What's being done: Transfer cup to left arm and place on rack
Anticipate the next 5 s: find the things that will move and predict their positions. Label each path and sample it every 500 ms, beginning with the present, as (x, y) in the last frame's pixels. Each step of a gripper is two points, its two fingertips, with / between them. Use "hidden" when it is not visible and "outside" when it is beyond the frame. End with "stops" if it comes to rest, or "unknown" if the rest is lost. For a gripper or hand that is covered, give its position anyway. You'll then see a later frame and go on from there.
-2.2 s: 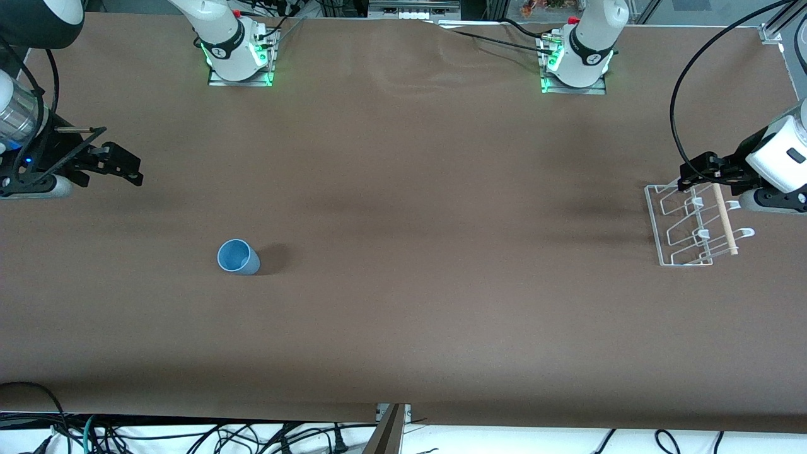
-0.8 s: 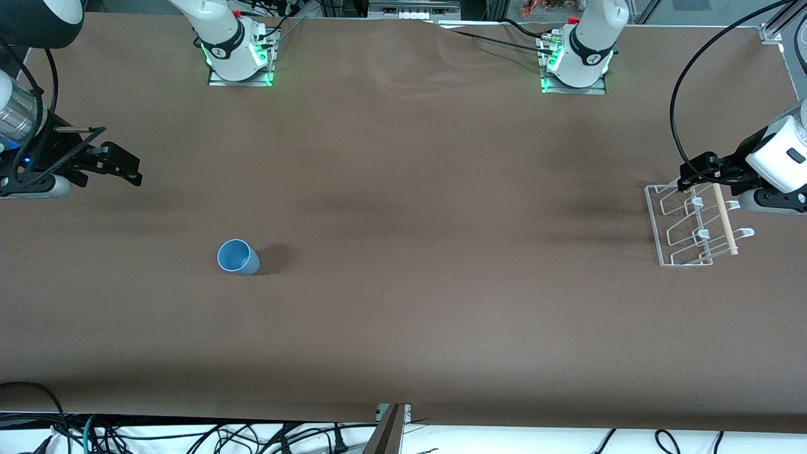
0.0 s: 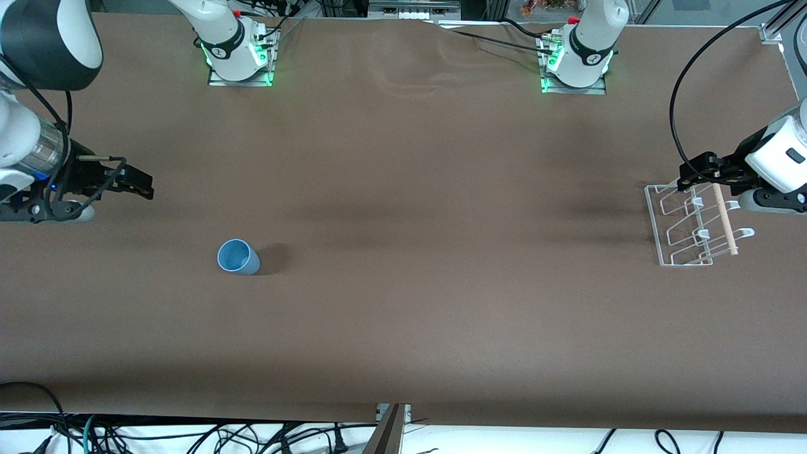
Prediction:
blue plastic cup: (238, 257) (238, 257) (238, 257) (238, 257) (239, 256) (239, 254) (240, 253) (268, 253) (304, 254) (356, 250) (413, 243)
robot's left gripper: (680, 186)/(730, 190) (680, 186)/(729, 190) (680, 186)/(729, 190) (679, 186)/(729, 190) (679, 186)/(729, 190) (679, 186)/(729, 190) (679, 186)/(729, 190) (672, 186)/(721, 191) (631, 184)/(673, 193) (582, 190)/(612, 219) (509, 183)/(527, 225)
robot's right gripper: (102, 195)/(150, 195) (129, 221)/(171, 220) (158, 241)/(197, 240) (180, 250)/(217, 248) (194, 253)/(228, 251) (205, 253)/(230, 252) (222, 253)/(224, 253) (228, 261)/(230, 260) (276, 258)/(278, 258) (351, 244)/(353, 244) (405, 236)/(406, 237)

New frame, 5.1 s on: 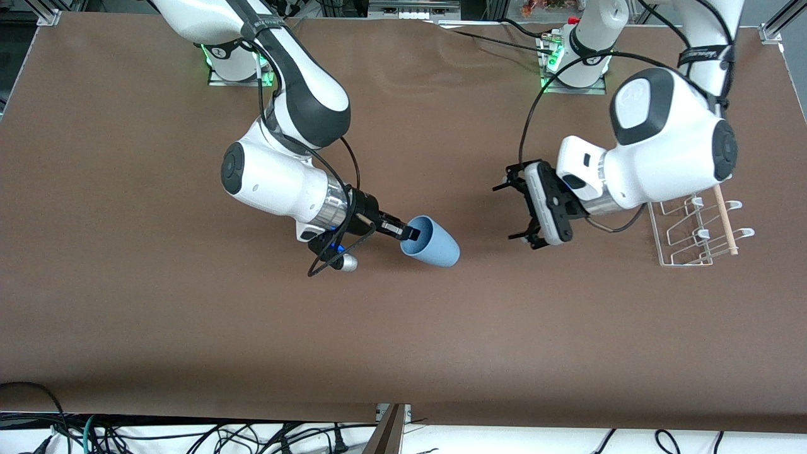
blue plastic cup: (430, 241) (452, 228) (455, 226) (464, 225) (472, 223) (522, 218) (555, 213) hidden hidden (699, 179) (721, 185)
robot's left gripper: (496, 190)/(511, 233) (462, 209)/(472, 253) (455, 219)/(461, 257) (456, 221)/(461, 256) (471, 218)/(474, 252) (532, 211)/(530, 244) (611, 200)/(609, 233) (682, 169)/(692, 204) (681, 147)/(707, 172) (708, 172)/(729, 198) (721, 175)/(740, 200)
robot's right gripper: (413, 235)/(415, 235) (437, 221)/(438, 222) (444, 217)/(445, 218) (445, 215)/(448, 218) (421, 213)/(442, 231) (354, 216)/(382, 234) (262, 222)/(300, 228) (186, 226)/(232, 224) (122, 217)/(171, 216) (91, 199)/(142, 199) (77, 182)/(131, 181)

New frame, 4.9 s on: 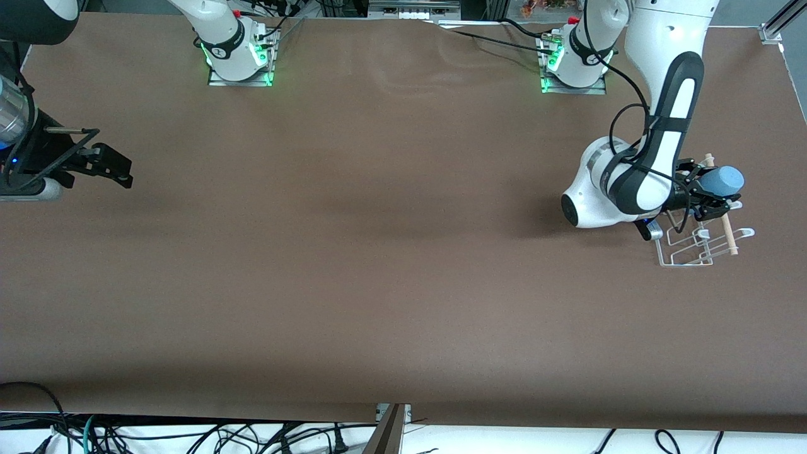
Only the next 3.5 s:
blue plastic cup: (720, 183) (724, 189) (680, 209) (678, 209) hidden hidden (678, 209) (678, 209)
robot's left gripper: (719, 171)/(739, 196) (725, 179)/(743, 203) (715, 176)/(737, 205) (701, 173)/(731, 198) (637, 172)/(678, 187) (630, 190)/(676, 204) (639, 194)/(686, 203) (640, 183)/(686, 187)

